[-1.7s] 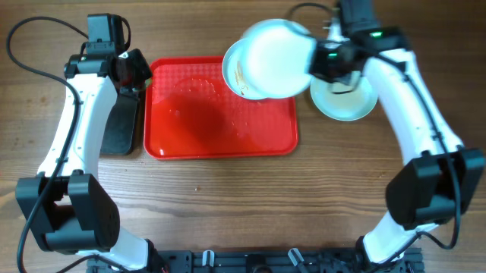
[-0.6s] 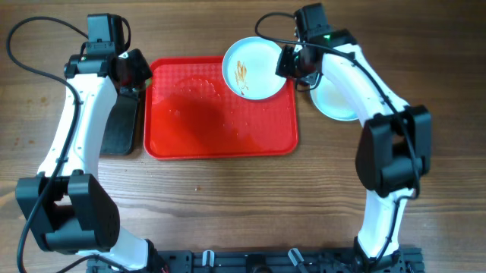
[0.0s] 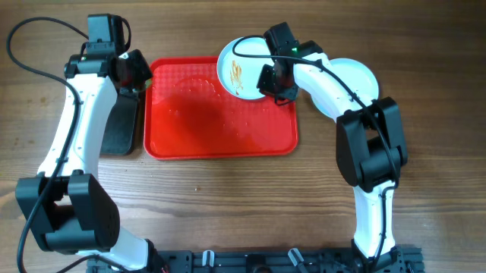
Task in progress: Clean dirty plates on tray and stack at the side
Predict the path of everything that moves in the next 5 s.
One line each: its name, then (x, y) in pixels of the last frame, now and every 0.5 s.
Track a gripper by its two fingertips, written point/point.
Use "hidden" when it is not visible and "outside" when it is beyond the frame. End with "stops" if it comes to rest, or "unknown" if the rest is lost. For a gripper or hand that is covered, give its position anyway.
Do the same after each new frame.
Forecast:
pale blue plate: (250, 67) (231, 86) (218, 98) (217, 95) (216, 91) (214, 87) (214, 88) (216, 89) (214, 89) (209, 88) (208, 93)
green and yellow sponge: (142, 83) (142, 83) (142, 83) (142, 83) (154, 82) (197, 78) (199, 85) (208, 96) (212, 99) (198, 93) (213, 97)
robot's left gripper: (137, 74)/(137, 74) (137, 75)/(137, 75) (137, 74)/(137, 74) (137, 74)/(137, 74) (148, 76)/(148, 76) (204, 70)/(204, 70) (196, 67)/(196, 67) (210, 102)/(211, 102) (214, 86)/(214, 86) (188, 101)/(188, 101) (220, 90)/(220, 90)
robot's right gripper: (267, 92)/(271, 94) (243, 118)/(249, 118) (237, 63)/(247, 60) (247, 92)/(248, 92) (245, 89)/(247, 89) (245, 90)/(245, 90) (244, 89)/(245, 89) (245, 90)/(245, 90) (245, 89)/(245, 89) (239, 92)/(239, 92) (239, 92)/(239, 92)

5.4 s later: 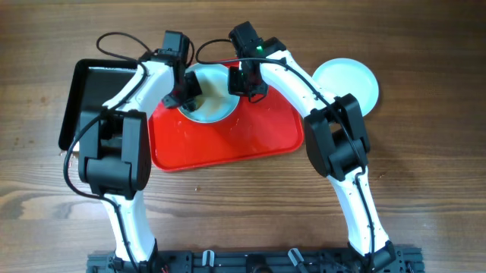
pale blue plate: (208, 93) (209, 93) (209, 93) (209, 93) (228, 78) (257, 53) (245, 89) (333, 70) (341, 83) (345, 89) (345, 89)
green and yellow sponge: (191, 101) (210, 88) (191, 88) (169, 89) (162, 89) (162, 89) (163, 89) (163, 89) (163, 89) (151, 90) (132, 92)
robot's left gripper: (189, 101)/(189, 101) (219, 89)/(219, 89) (187, 75)/(188, 75) (161, 80)/(161, 80) (160, 80)/(161, 80) (160, 80)/(161, 80) (160, 80)/(161, 80) (160, 79)/(161, 79) (160, 79)/(161, 78) (136, 80)/(136, 80) (111, 85)/(111, 85)
robot's right gripper: (239, 92)/(239, 92) (241, 91)/(241, 91) (236, 87)/(242, 88) (232, 89)/(233, 89) (266, 61)/(267, 61) (273, 50)/(273, 50) (274, 75)/(274, 75) (365, 74)/(365, 74) (369, 96)/(371, 97) (327, 53)/(337, 54) (280, 66)/(295, 63)

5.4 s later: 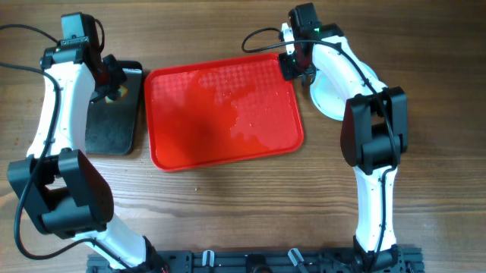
green and yellow sponge: (116, 93) (116, 93) (116, 93) (116, 93) (115, 99) (108, 118) (99, 118) (92, 118) stops
robot's left gripper: (111, 85)/(112, 85) (111, 86)/(112, 85) (111, 86)/(112, 85) (111, 86)/(112, 85) (112, 85)/(112, 85) (89, 119)/(118, 108) (69, 60)/(114, 50) stops
robot's right gripper: (284, 73)/(295, 70) (288, 78)/(289, 78) (292, 83)/(293, 83) (295, 86)/(296, 86) (290, 73)/(313, 75) (294, 52)/(323, 53) (311, 34)/(344, 33) (371, 76)/(428, 73) (363, 73)/(416, 63) (338, 138)/(380, 130) (334, 143)/(373, 136)

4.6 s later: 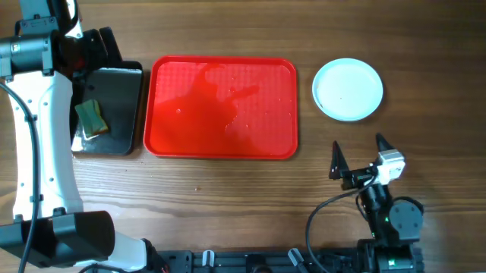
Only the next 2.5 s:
robot's left gripper: (66, 60)/(112, 49) (66, 60)/(112, 49) (68, 63)/(113, 52) (109, 69)/(153, 66) (123, 135)/(165, 136) (126, 144)/(166, 144)

